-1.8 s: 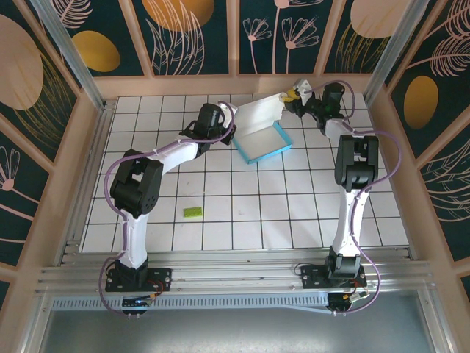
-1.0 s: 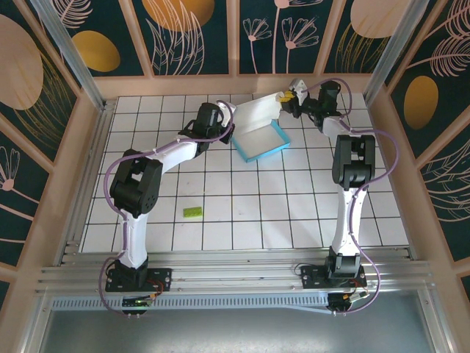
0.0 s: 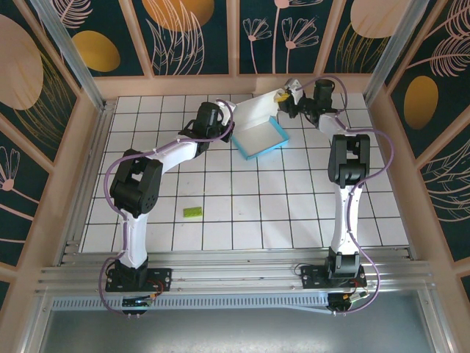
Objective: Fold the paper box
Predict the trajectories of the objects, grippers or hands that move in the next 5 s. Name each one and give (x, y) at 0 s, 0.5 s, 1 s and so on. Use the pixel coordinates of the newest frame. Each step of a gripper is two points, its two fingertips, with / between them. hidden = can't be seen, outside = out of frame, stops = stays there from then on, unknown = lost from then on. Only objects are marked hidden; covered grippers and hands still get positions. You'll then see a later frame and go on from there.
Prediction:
blue and white paper box: (258, 125) (254, 126) (250, 127) (247, 131) (248, 132) (248, 137) (246, 144) (244, 150) (243, 152) (242, 149) (242, 149)
robot's left gripper: (230, 122)/(231, 122) (222, 116)/(223, 117) (222, 114)/(223, 114) (223, 118)/(225, 118) (225, 121)/(226, 120) (224, 128)/(226, 127) (223, 137)/(224, 137) (224, 155)/(226, 155) (218, 160)/(224, 159) (201, 161)/(208, 159) (194, 133)/(202, 129)
robot's right gripper: (276, 101)/(277, 99) (274, 103)/(274, 103) (273, 106)/(273, 106) (274, 115)/(274, 115) (274, 115)/(274, 115) (274, 120)/(274, 120) (272, 131)/(273, 131) (269, 141)/(270, 141) (268, 147)/(270, 148) (267, 145)/(270, 146) (259, 148)/(277, 150)

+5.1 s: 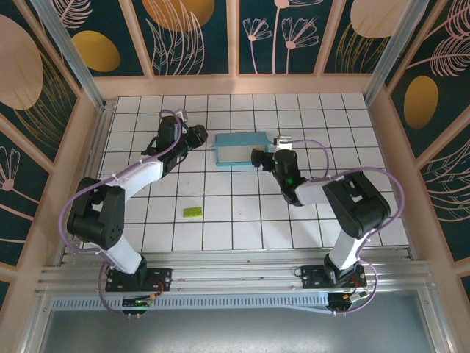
robot's left gripper: (196, 133)/(203, 130) (207, 135)/(214, 131) (216, 142)/(221, 140) (217, 144)/(221, 142) (216, 152)/(220, 150) (215, 152)/(219, 150) (216, 153)/(221, 151) (218, 157)/(221, 155) (216, 158)/(219, 156) (213, 148)/(217, 146) (214, 154)/(221, 152)
robot's right gripper: (258, 149)/(281, 150) (268, 123)/(285, 127) (261, 136)/(270, 139) (263, 141)/(269, 143) (263, 145)/(268, 147) (263, 146)/(268, 148) (264, 148)/(269, 150) (265, 151)/(268, 152) (263, 154)/(266, 155) stops

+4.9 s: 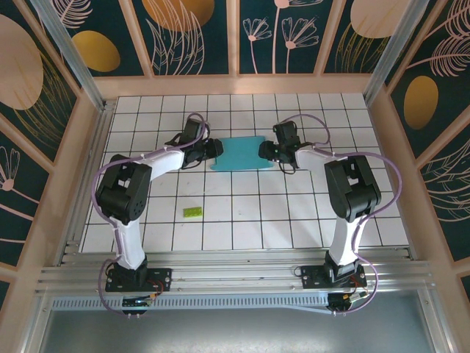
blue and white paper box: (241, 153) (241, 153) (241, 153) (242, 152) (243, 152) (245, 151) (248, 149) (247, 148) (246, 144) (245, 140) (245, 139)
robot's left gripper: (213, 150)/(220, 148) (215, 155)/(219, 154) (209, 155)/(217, 153) (215, 158)/(218, 157) (213, 158)/(219, 156) (209, 152)/(218, 148) (215, 151)/(223, 144) (223, 151)/(229, 143) (229, 148)/(232, 144) (228, 143)/(230, 138) (226, 142)/(228, 138)
robot's right gripper: (262, 151)/(272, 153) (261, 154)/(268, 156) (259, 148)/(268, 150) (260, 151)/(267, 153) (259, 151)/(265, 153) (268, 150)/(271, 151) (270, 149)/(272, 151) (270, 149)/(272, 151) (273, 148)/(279, 153) (250, 145)/(267, 134) (243, 168)/(254, 145)

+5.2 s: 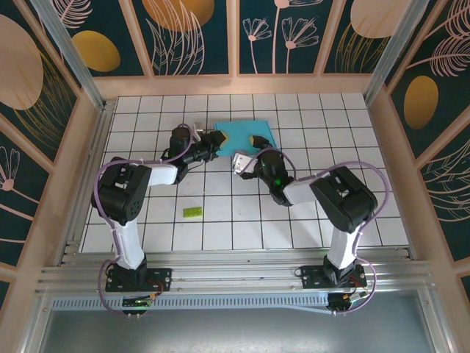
blue and white paper box: (245, 138) (241, 138) (245, 142) (247, 158) (245, 172) stops
robot's left gripper: (227, 143)/(228, 138) (224, 143)/(226, 136) (212, 124)/(218, 115) (178, 107)/(194, 105) (185, 130)/(201, 137) (193, 141)/(207, 150) (201, 149)/(211, 154) (204, 157)/(213, 161) (207, 159)/(214, 162) stops
robot's right gripper: (242, 161)/(251, 140) (244, 147)/(247, 138) (249, 146)/(253, 138) (248, 156)/(249, 146) (247, 178)/(246, 168) (244, 176)/(242, 161) (271, 144)/(280, 137) (273, 156)/(280, 154) (271, 161)/(277, 159) stops

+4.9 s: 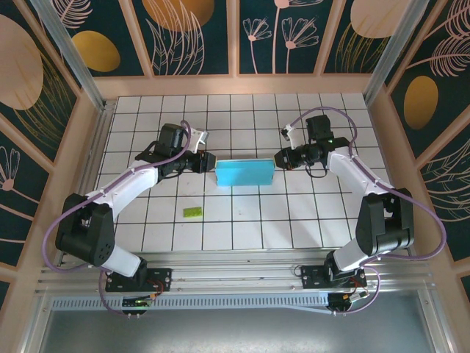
robot's left gripper: (210, 159)/(216, 161) (207, 159)/(218, 162) (210, 160)/(216, 162) (213, 160)/(215, 160) (213, 159)/(214, 159) (213, 162)/(214, 162) (213, 161)/(215, 162) (214, 162)/(216, 162) (213, 162)/(216, 162) (207, 162)/(216, 163) (198, 157)/(207, 154)

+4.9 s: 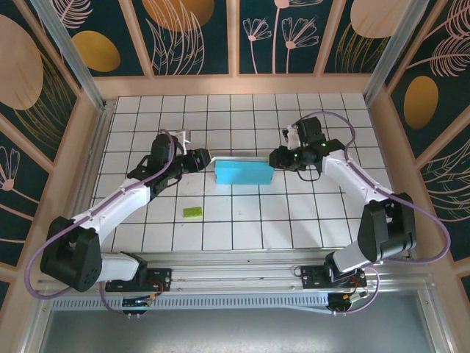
robot's left gripper: (199, 157)/(209, 155) (204, 147)/(214, 147) (209, 157)/(216, 159) (210, 159)/(216, 160) (211, 155)/(217, 156) (210, 156)/(214, 157) (212, 156)/(214, 156) (213, 156)/(213, 156) (213, 158)/(213, 158) stops
robot's right gripper: (270, 163)/(277, 164) (273, 155)/(280, 156) (275, 154)/(280, 155) (272, 158)/(275, 158) stops

